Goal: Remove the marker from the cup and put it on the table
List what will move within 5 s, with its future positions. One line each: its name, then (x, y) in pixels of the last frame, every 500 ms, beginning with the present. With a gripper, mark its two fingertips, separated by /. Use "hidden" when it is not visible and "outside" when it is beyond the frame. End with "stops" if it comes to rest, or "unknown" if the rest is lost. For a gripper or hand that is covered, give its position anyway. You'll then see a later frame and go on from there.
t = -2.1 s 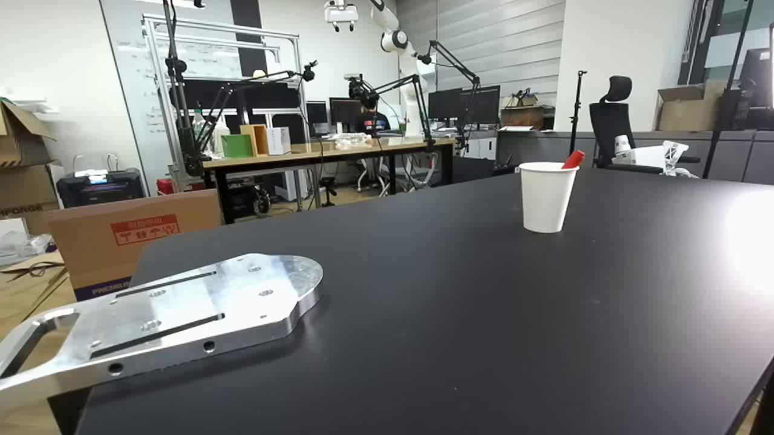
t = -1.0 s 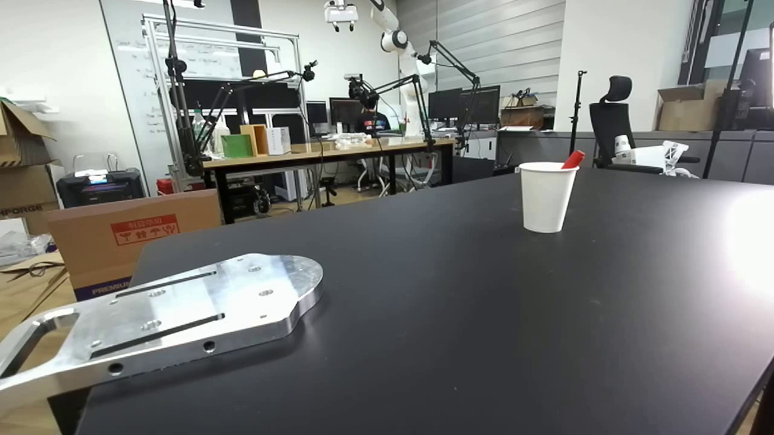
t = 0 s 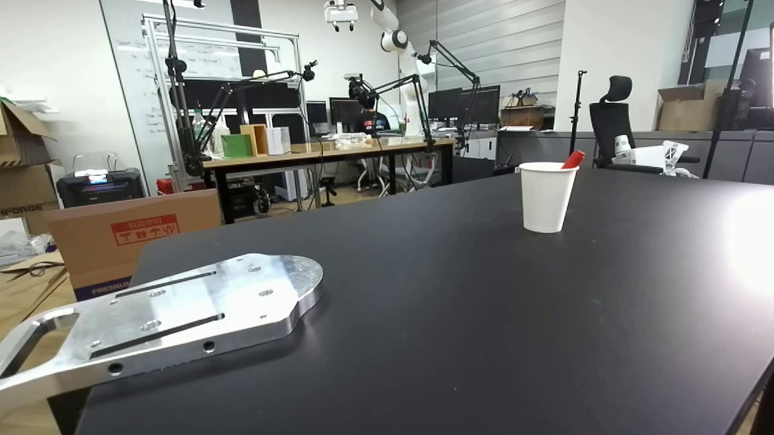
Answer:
gripper: (704, 35)/(706, 23) (656, 74)/(652, 61) (632, 84)/(620, 71) (630, 86)/(618, 74) (613, 117)/(596, 106) (591, 139)/(570, 124) (590, 144)/(564, 123) (592, 155)/(562, 129) (583, 163)/(557, 140) (585, 154)/(574, 144) (596, 156)/(578, 138)

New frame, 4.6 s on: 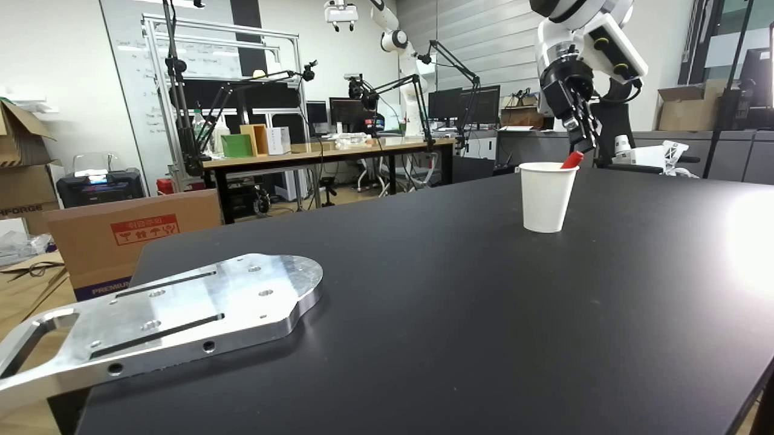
red-capped marker: (554, 188) (554, 188) (554, 188) (554, 188) (550, 188) (543, 178) (541, 149) (546, 128) (567, 126) (591, 128) (621, 156)
white paper cup: (547, 197) (547, 197) (547, 197) (547, 197) (542, 197) (533, 196) stops
gripper: (587, 152)/(579, 144) (597, 158)/(575, 136) (595, 160)/(563, 132) (591, 167)/(561, 143) (584, 168)/(570, 157) (580, 162)/(572, 156) (578, 137)/(570, 131) (577, 89)/(570, 81) (587, 82)/(580, 77) (625, 113)/(617, 112) (654, 148)/(644, 149)

